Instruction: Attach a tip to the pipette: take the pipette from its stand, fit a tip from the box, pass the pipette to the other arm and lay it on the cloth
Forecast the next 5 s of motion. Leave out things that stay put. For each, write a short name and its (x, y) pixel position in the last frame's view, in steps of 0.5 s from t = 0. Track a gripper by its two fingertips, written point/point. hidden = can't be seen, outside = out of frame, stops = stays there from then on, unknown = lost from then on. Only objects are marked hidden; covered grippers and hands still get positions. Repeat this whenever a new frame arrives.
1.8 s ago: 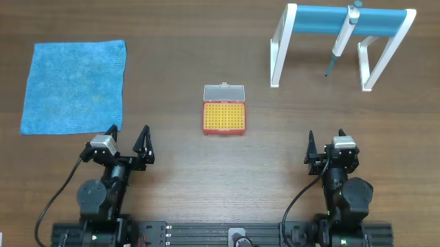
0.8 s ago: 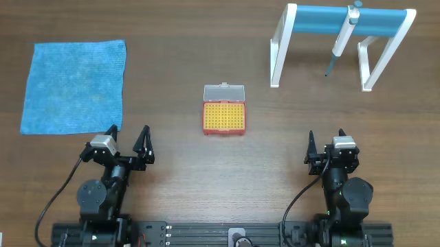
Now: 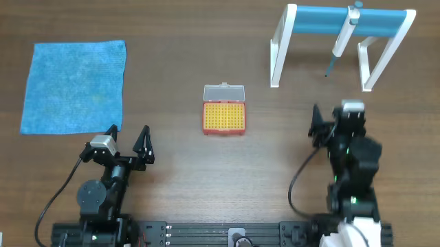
white and blue pipette: (345, 36) (345, 36) (345, 36) (345, 36) (345, 35) (346, 33) (331, 32) (281, 55) (233, 92) (225, 92) (223, 92)
robot's right gripper: (318, 102)/(344, 102) (320, 49)/(346, 48) (326, 45)/(351, 46) (331, 45)/(355, 47) (334, 44)/(350, 45) (341, 46)/(344, 46) (348, 38)/(351, 38) (268, 64)/(271, 62) (227, 106)/(229, 104) (221, 98)/(223, 96) (221, 97)/(223, 95)

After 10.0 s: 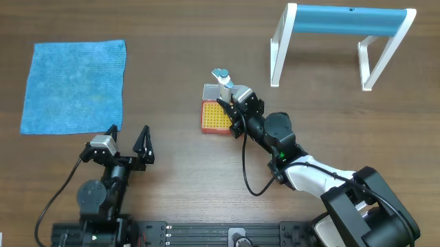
white and blue pipette: (225, 91) (223, 91) (222, 90) (220, 89) (220, 89) (218, 87) (219, 88) (221, 91) (222, 90) (225, 86) (234, 83)
yellow pipette tip: (224, 113) (224, 113) (224, 113) (224, 113) (224, 113) (224, 113) (224, 113) (225, 115) (225, 115) (221, 114) (212, 117)
robot's right gripper: (222, 97)/(225, 96) (221, 98)/(224, 97) (220, 98)/(222, 96) (219, 98)/(221, 96) (219, 98)/(221, 97) (219, 98)/(221, 96) (219, 97)/(221, 96) (221, 100)/(223, 98) (221, 99)/(223, 97) (221, 86)/(223, 84) (230, 86)/(232, 84)

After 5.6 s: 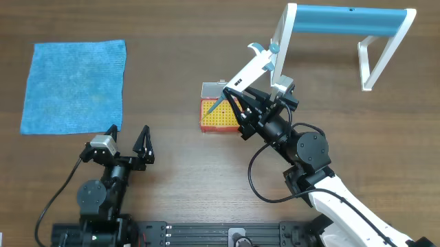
white and blue pipette: (243, 78) (238, 84) (227, 98) (220, 111) (219, 121) (219, 132) (219, 134) (218, 133) (213, 133) (188, 117) (120, 124)
yellow pipette tip: (202, 119) (200, 131) (199, 153) (200, 171) (209, 183) (218, 195) (220, 197) (219, 197) (216, 196) (208, 174) (159, 179)
robot's left gripper: (117, 122)/(147, 124) (147, 129)/(160, 130) (151, 129)/(153, 126) (171, 108)/(175, 104) (224, 114)/(228, 110) (225, 113)/(229, 110) (224, 108)/(228, 106) (226, 105)/(226, 105) (232, 109)/(233, 109) (193, 90)/(195, 87) (124, 114)/(128, 109)
robot's right gripper: (229, 87)/(231, 85) (229, 87)/(231, 86) (223, 94)/(224, 93) (206, 138)/(207, 138) (205, 163)/(206, 162) (215, 147)/(215, 147) (215, 146)/(215, 145) (215, 144)/(215, 143) (212, 146)/(213, 146) (212, 145)/(215, 140) (217, 135)/(221, 131)

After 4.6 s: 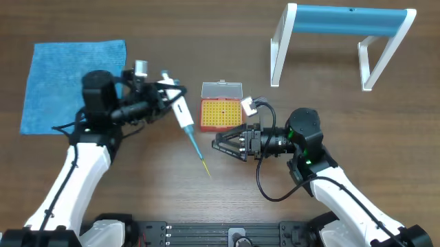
white and blue pipette: (183, 114) (105, 126) (44, 82) (46, 69) (61, 75) (77, 82) (82, 85) stops
yellow pipette tip: (207, 169) (147, 181) (68, 145) hidden hidden hidden hidden (74, 130) stops
robot's left gripper: (185, 86)/(186, 84) (102, 113)/(106, 108) (41, 71)/(47, 68) (47, 53)/(54, 53) (79, 60)/(85, 61) (79, 65)/(94, 65) (61, 62)/(93, 61) (55, 18)/(97, 14) (102, 115)/(144, 112) (134, 157)/(166, 146) (124, 145)/(156, 132)
robot's right gripper: (214, 142)/(217, 138) (217, 132)/(222, 128) (221, 113)/(232, 110) (230, 99)/(244, 99) (233, 95)/(246, 98) (233, 94)/(245, 98) (232, 95)/(245, 99) (240, 91)/(257, 90) (306, 124)/(334, 122) (331, 141)/(367, 144) (329, 142)/(361, 147)

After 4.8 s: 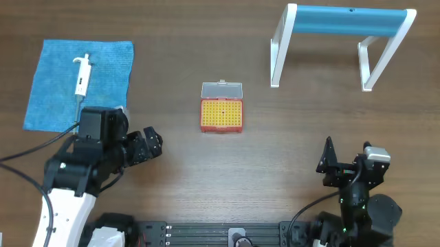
robot's left gripper: (131, 145)/(162, 133) (124, 149)/(156, 136) (118, 143)/(151, 130) (114, 163)/(147, 151) (99, 119)/(137, 118) (110, 125)/(145, 125) stops
robot's right gripper: (331, 139)/(364, 144) (325, 147)/(356, 153) (324, 152)/(353, 160) (320, 159)/(349, 166) (320, 159)/(349, 166) (320, 159)/(349, 166) (320, 159)/(349, 166) (321, 159)/(350, 167) (299, 131)/(329, 125) (312, 128)/(345, 127) (312, 128)/(345, 127)

